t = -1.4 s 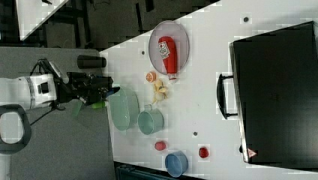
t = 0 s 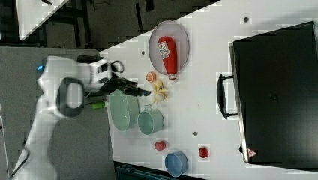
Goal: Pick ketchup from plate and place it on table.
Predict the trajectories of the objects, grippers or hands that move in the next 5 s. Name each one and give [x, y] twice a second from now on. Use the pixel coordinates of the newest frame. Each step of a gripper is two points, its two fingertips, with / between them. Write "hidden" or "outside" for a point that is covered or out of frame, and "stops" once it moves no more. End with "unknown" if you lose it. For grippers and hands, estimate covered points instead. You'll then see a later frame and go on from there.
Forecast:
red ketchup bottle: [168, 56] [168, 56] [168, 56] [169, 56] [168, 56] [163, 54] [142, 52] [138, 63] [155, 84] [169, 98] [177, 100]
black robot gripper: [151, 93]/[138, 84] [160, 80]/[149, 74] [170, 67]/[161, 64] [178, 60]/[168, 59] [180, 58]/[169, 57] [175, 56]/[164, 55] [155, 55]/[143, 55] [152, 67]/[139, 67] [167, 89]/[154, 86] [178, 103]/[165, 98] [181, 104]/[167, 97]

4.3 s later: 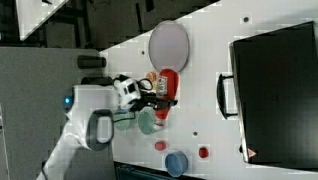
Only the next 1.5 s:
red ketchup bottle: [165, 96] [174, 99] [183, 102] [191, 105]
black robot gripper: [177, 102]/[164, 99] [180, 103]/[166, 98] [183, 104]/[168, 96] [186, 105]/[170, 95]

